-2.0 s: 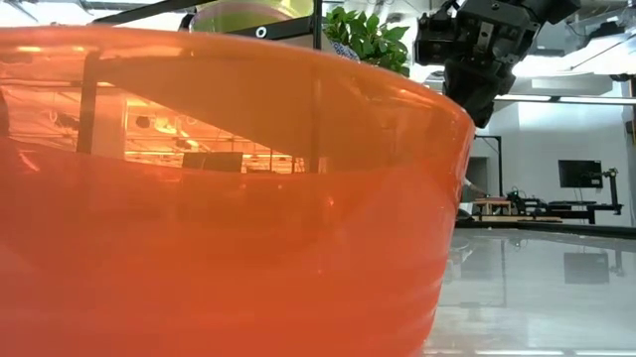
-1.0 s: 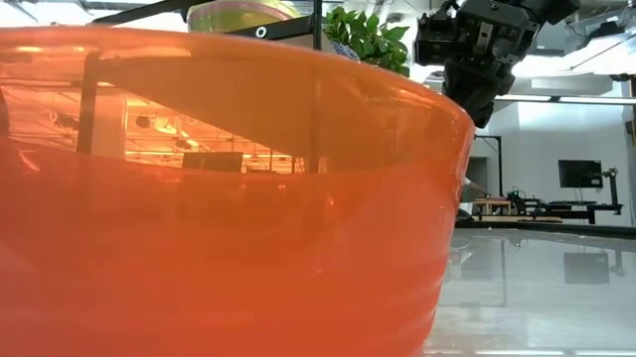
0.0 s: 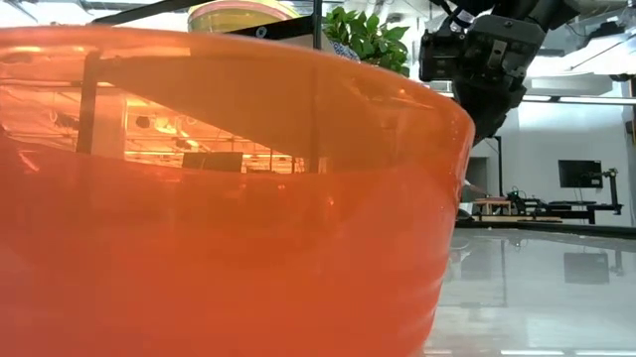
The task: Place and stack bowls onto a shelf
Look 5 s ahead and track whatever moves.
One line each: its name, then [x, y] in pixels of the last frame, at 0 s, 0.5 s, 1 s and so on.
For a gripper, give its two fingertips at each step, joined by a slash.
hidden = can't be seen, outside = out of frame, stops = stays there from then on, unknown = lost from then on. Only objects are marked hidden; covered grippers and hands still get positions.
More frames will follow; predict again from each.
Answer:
translucent orange bowl: [204, 200] [204, 200] [242, 205] [299, 216] [297, 220] hidden hidden [247, 4] [249, 8] [250, 12] [250, 18]
robot's left gripper: outside [161, 106]/[3, 86] [170, 143]/outside [216, 155]/[69, 159] [141, 167]/[138, 167] outside outside outside outside outside outside
robot's right gripper: [449, 155]/[449, 156] [467, 158]/[467, 159] [472, 158]/[472, 158] [477, 168]/[477, 168] [476, 168]/[476, 168] [463, 160]/[462, 160] [454, 156]/[454, 157] [446, 158]/[446, 159] stops

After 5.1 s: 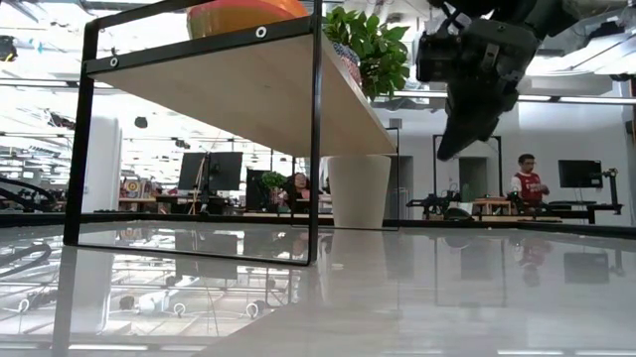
robot's left gripper: outside outside outside outside outside [176, 46]/[173, 33] [174, 91]/[172, 80] [173, 111]/[170, 103] [166, 107]/[161, 97] stops
robot's right gripper: [441, 155]/[441, 156] outside outside outside outside [522, 36]/[519, 40] [516, 65]/[512, 68] [512, 80]/[509, 83] stops

